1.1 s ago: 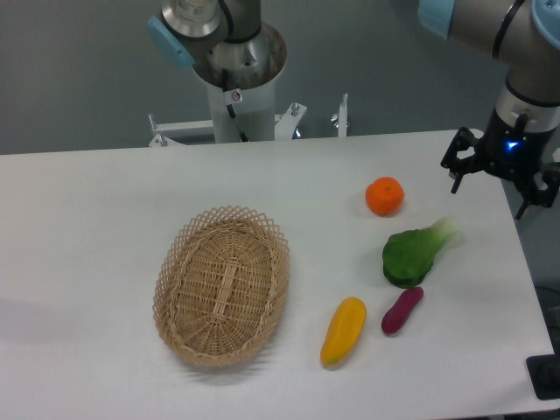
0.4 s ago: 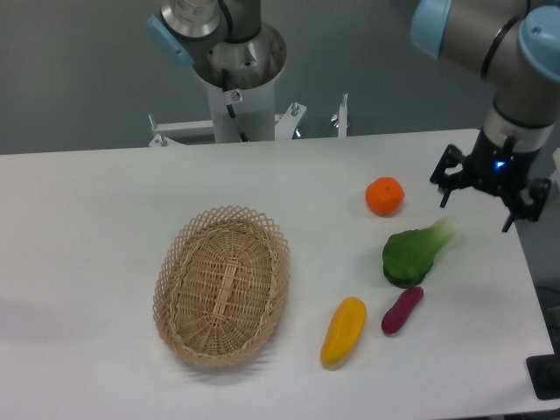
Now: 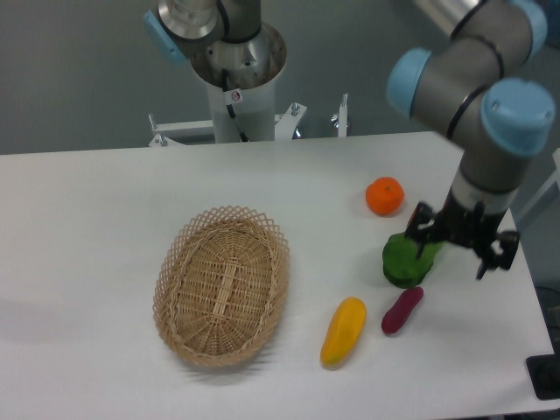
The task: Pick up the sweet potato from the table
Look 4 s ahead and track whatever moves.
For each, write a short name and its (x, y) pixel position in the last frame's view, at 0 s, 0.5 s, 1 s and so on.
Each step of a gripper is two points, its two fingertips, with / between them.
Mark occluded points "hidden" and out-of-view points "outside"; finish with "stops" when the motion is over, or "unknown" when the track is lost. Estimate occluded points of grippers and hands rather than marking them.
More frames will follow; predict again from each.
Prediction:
purple sweet potato: (403, 310) (403, 310) (403, 310) (403, 310) (403, 310) (403, 310) (421, 312) (421, 285) (429, 255)
gripper: (475, 274)/(419, 256) (454, 319)/(402, 298) (436, 309)/(393, 283) (422, 311)/(380, 287) (411, 312)/(387, 298) (412, 308)/(401, 302) (426, 310)/(418, 305) (431, 285)/(418, 278) (440, 251)/(428, 245)

